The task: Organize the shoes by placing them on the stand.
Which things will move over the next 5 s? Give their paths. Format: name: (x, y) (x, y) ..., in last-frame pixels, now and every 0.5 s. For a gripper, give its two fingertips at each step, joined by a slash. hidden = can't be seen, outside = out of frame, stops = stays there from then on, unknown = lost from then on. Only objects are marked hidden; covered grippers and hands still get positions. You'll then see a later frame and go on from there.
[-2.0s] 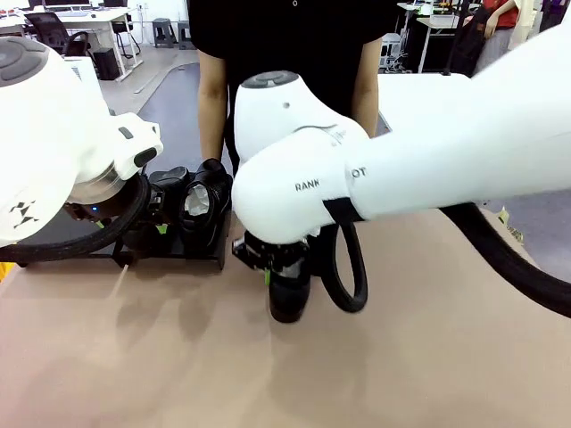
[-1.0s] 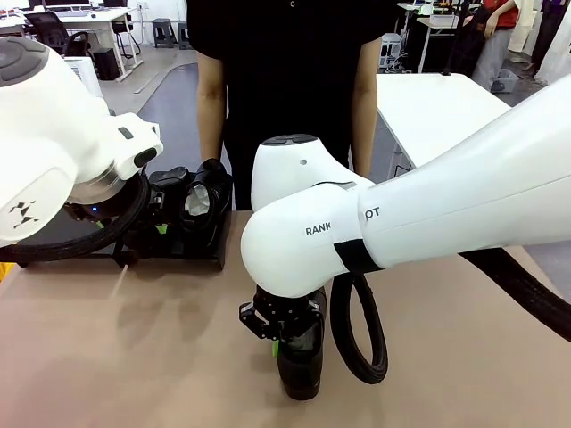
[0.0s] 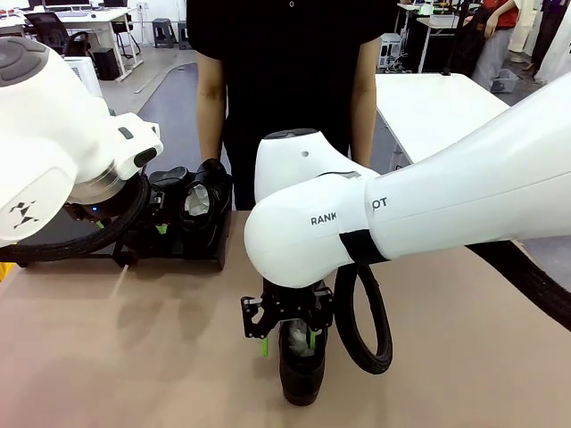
robot's left gripper: (163, 228)/(111, 223) (163, 228)/(111, 223) (163, 228)/(111, 223) (163, 228)/(111, 223) (163, 228)/(111, 223) (163, 228)/(112, 223) (225, 261)/(171, 259) (249, 291)/(196, 290) (263, 301)/(210, 296) (304, 319)/(255, 310) (309, 334)/(260, 325)
robot's right gripper: (309, 347)/(266, 351) (307, 334)/(255, 337) (308, 334)/(255, 337) (307, 327)/(253, 330) (392, 283)/(332, 282) (496, 319)/(434, 302) (495, 323)/(433, 307) stops

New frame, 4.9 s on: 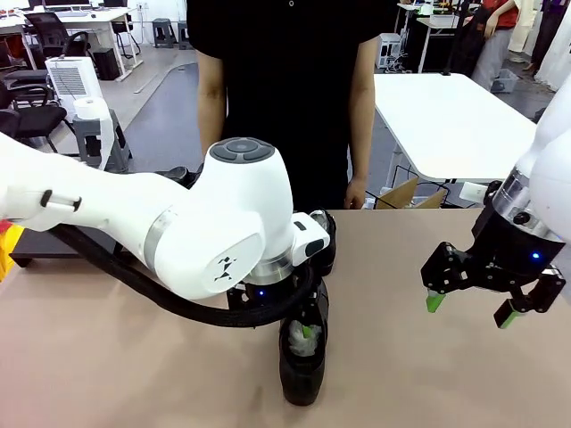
black leather shoe with paper stuffing: (303, 339) (303, 339) (303, 339) (296, 339) (281, 340) (191, 309) (104, 262) (62, 227) (59, 209) (56, 196) (50, 192)
robot's left gripper: (308, 331)/(260, 321) (305, 347)/(259, 342) (297, 347)/(272, 345) (285, 347)/(282, 347) (270, 348)/(267, 348) (147, 318)/(145, 317) (72, 278)/(69, 278) (24, 244)/(21, 245) (28, 248)/(25, 248) (18, 200)/(15, 200) (8, 195)/(6, 195)

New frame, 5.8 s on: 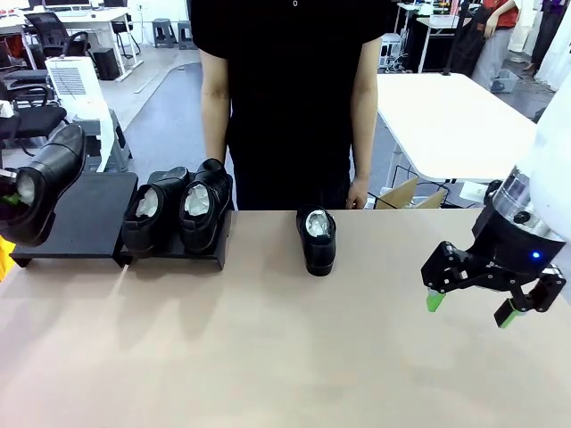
black leather shoe with paper stuffing: (41, 185) (40, 188) (40, 191) (40, 195) (41, 200) (42, 203) stops
robot's left gripper: (14, 199)/(12, 199) (17, 194)/(15, 194) (19, 200)/(17, 200) (18, 210)/(16, 210) (20, 212)/(18, 212) (25, 209)/(6, 211) (18, 198)/outside (9, 195)/outside (13, 198)/outside (13, 197)/outside (8, 195)/outside

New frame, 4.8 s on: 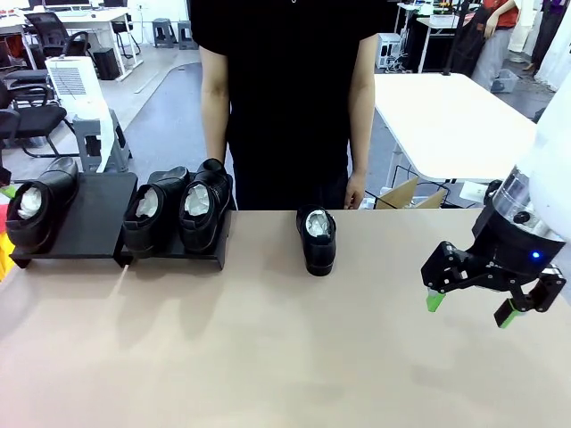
robot's left gripper: (11, 193)/outside (12, 218)/outside (23, 267)/outside stops
robot's right gripper: (495, 323)/(433, 306) (495, 323)/(433, 306) (494, 322)/(432, 306) (415, 270)/(366, 265) (381, 228)/(339, 225) (386, 234)/(343, 231) (371, 231)/(330, 230) (338, 216)/(299, 215) (317, 231)/(280, 231) (321, 235)/(287, 237) (314, 239)/(294, 241)

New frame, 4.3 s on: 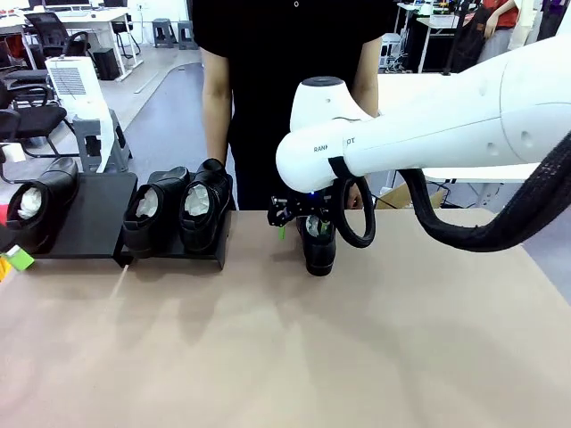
black leather shoe with paper stuffing: (317, 234) (317, 234) (318, 234) (319, 226) (323, 231) (328, 236) (301, 273) (267, 317) (258, 328) (254, 333) (254, 335)
robot's right gripper: (320, 233)/(284, 235) (317, 238)/(290, 240) (310, 241)/(301, 242) (307, 236)/(305, 236) (308, 230)/(306, 230) (313, 243)/(311, 243) (290, 281)/(288, 281) (251, 330)/(248, 330) (233, 342)/(231, 342) (238, 352)/(233, 353) (247, 346)/(220, 350)

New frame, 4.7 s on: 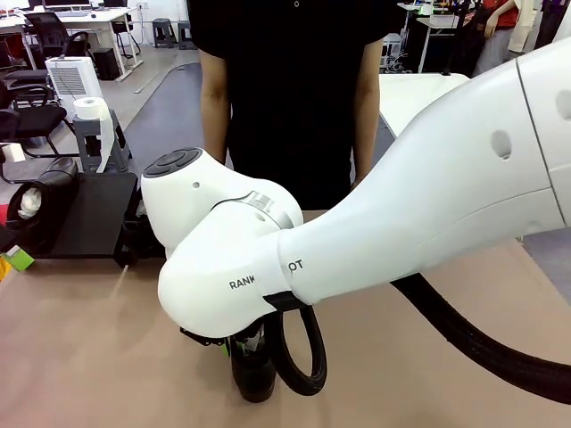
robot's left gripper: (23, 267)/outside (23, 267)/outside (23, 267)/outside (23, 267)/outside (23, 267)/outside (23, 267)/outside (33, 266)/(8, 256) (113, 265)/(72, 262) (128, 262)/(84, 260) (237, 274)/(184, 285) (241, 272)/(188, 284)
robot's right gripper: (240, 351)/(229, 353) (252, 340)/(215, 344) (259, 338)/(206, 343) (259, 338)/(206, 343) (262, 330)/(208, 336) (361, 262)/(301, 270) (464, 294)/(401, 286) (460, 307)/(399, 291) stops

